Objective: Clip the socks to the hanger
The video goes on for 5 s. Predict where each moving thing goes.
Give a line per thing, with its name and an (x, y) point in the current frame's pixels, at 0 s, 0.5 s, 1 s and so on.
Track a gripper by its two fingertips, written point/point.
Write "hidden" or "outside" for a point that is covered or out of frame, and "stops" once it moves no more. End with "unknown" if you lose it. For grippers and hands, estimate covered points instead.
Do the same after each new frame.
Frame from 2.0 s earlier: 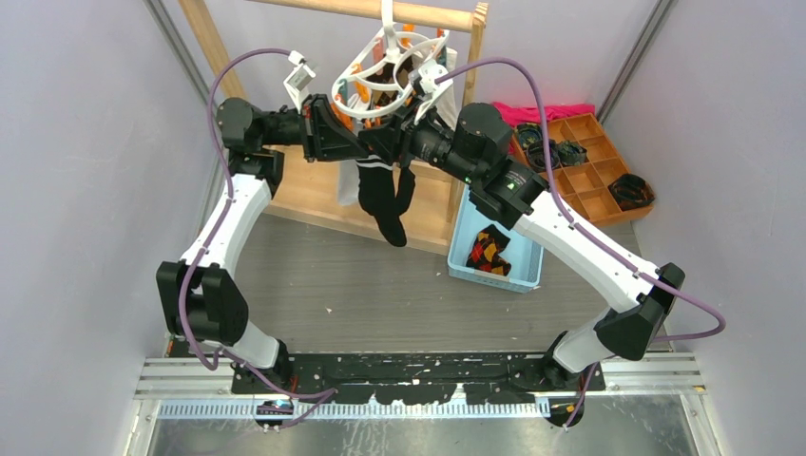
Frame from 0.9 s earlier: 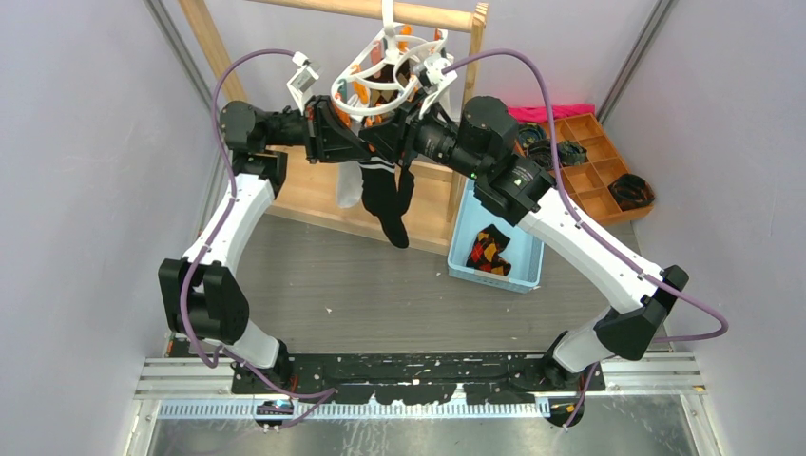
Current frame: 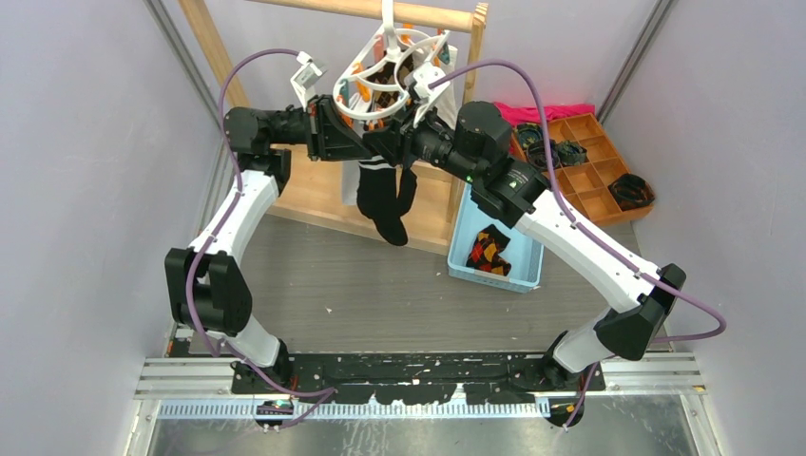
robot's left gripper: (374, 152)/(373, 153) (375, 150)/(375, 151) (375, 146)/(375, 147) (382, 149)/(382, 149) (378, 147)/(378, 147) (379, 148)/(379, 148) (383, 155)/(382, 155) (383, 153)/(382, 153) (383, 153)/(382, 153) (383, 149)/(381, 150) (357, 152)/(355, 155)
robot's right gripper: (364, 137)/(372, 128) (363, 136)/(372, 127) (365, 135)/(374, 126) (364, 134)/(373, 126) (369, 139)/(377, 129) (370, 138)/(379, 128) (371, 136)/(379, 128) (371, 138)/(379, 129) (367, 152)/(381, 134) (377, 141)/(400, 117) (405, 161)/(423, 127)

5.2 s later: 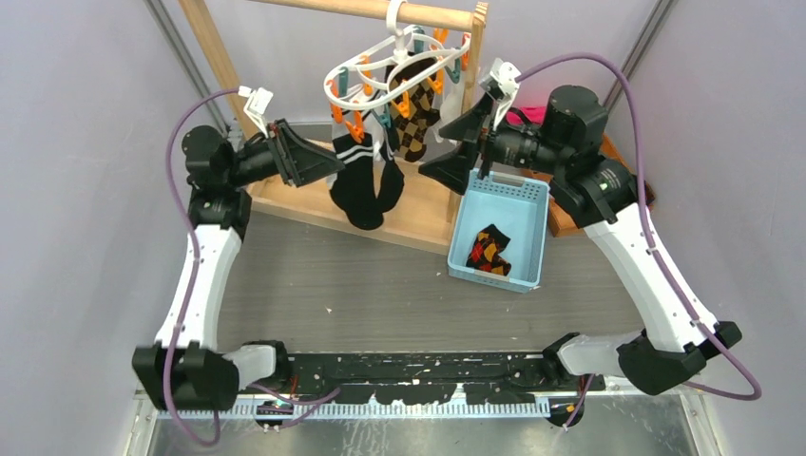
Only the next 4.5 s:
red, orange and black argyle sock: (489, 251) (489, 251) (489, 251) (489, 251) (493, 227) (501, 186) (499, 235) (495, 246) stops
robot's left gripper: (342, 158)/(345, 163) (308, 179)/(331, 190) (310, 196)/(328, 191) (321, 219)/(335, 215) (325, 224)/(337, 227) (361, 229)/(372, 238) (356, 224)/(371, 233) (291, 191)/(329, 193) (257, 145)/(301, 140) (251, 145)/(295, 143)
robot's right gripper: (420, 167)/(438, 132) (473, 198)/(503, 176) (498, 220)/(529, 216) (494, 246)/(514, 246) (490, 253)/(491, 253) (506, 189)/(506, 189) (490, 220)/(510, 218) (542, 153)/(582, 153) (596, 93)/(647, 105) (603, 85)/(654, 99)

